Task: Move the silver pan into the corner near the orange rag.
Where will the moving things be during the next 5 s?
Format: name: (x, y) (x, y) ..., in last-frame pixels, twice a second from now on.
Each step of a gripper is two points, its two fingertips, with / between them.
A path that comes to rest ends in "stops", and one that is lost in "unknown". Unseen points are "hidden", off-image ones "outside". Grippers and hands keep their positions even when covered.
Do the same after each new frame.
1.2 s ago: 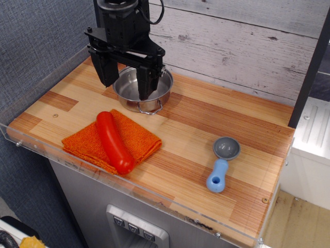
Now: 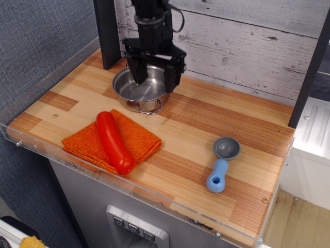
silver pan: (143, 89) (143, 89) (138, 86) (133, 70) (104, 52) (65, 60) (32, 79) (16, 85) (22, 93) (37, 99) (51, 106)
black robot gripper: (140, 84)/(170, 92) (147, 99)/(171, 107) (158, 102)/(166, 105) (156, 77)/(162, 80) (129, 54)/(136, 57) (92, 62)/(99, 65) (60, 82)/(67, 85) (44, 91)/(51, 94) (47, 101)/(55, 103) (58, 107)/(69, 110) (68, 114)/(83, 117)

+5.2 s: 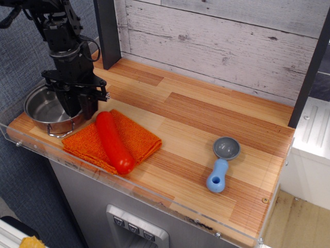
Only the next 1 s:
black robot gripper: (73, 116)/(88, 119) (72, 94)/(99, 99) (71, 80)/(106, 86)

